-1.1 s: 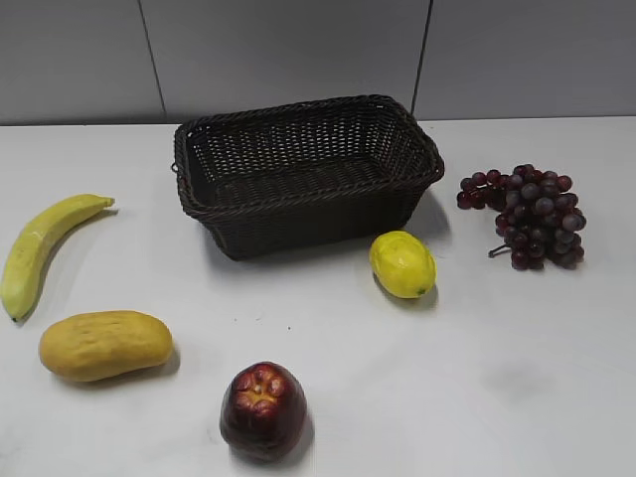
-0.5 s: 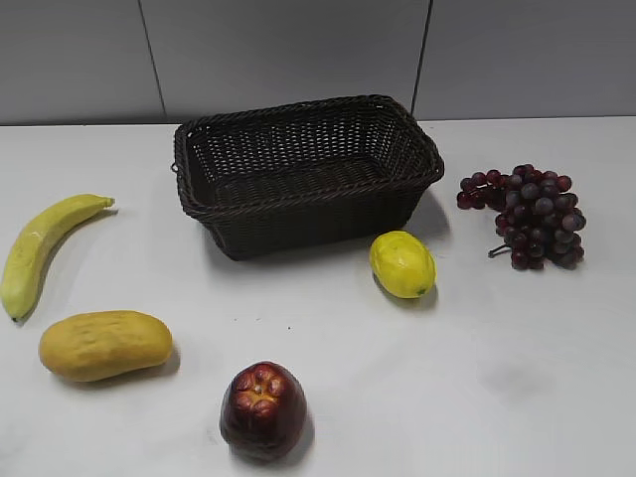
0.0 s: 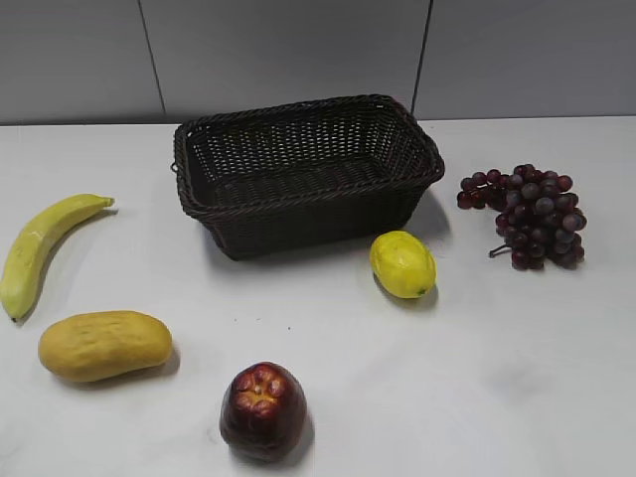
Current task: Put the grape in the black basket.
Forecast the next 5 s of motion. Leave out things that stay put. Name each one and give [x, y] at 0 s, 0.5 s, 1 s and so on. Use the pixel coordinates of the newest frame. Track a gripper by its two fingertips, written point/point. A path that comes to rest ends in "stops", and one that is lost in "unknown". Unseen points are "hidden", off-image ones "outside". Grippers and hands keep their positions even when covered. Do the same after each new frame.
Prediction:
bunch of dark purple grapes: [529, 215] [529, 215] [529, 215] [529, 216] [533, 199] [543, 143] [554, 88] [442, 94] [319, 106] [309, 161] [316, 168]
robot's right gripper: outside [634, 150]/outside [546, 140]/[610, 139] [518, 171]/[574, 168] [510, 215]/[561, 213] [520, 209]/[553, 207] [537, 59]/[571, 55] outside [288, 67]/[315, 59] [289, 154]/[319, 143] [297, 140]/[344, 125]

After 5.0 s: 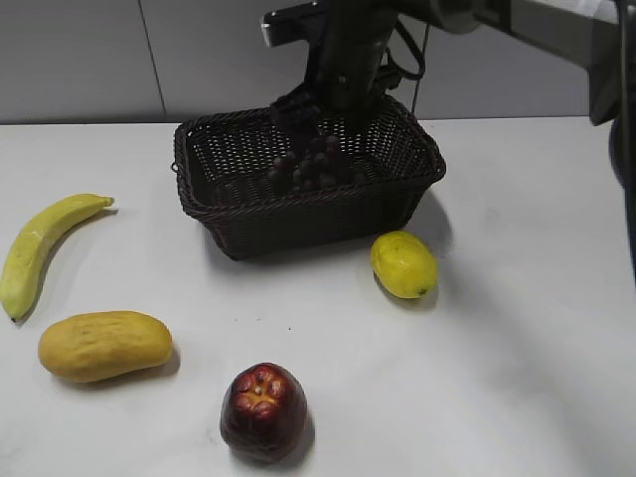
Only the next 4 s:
robot's right gripper: [294, 149]/[341, 132] [422, 31]/[472, 31] [498, 44]/[551, 47] [562, 95]/[623, 93] outside outside outside outside outside

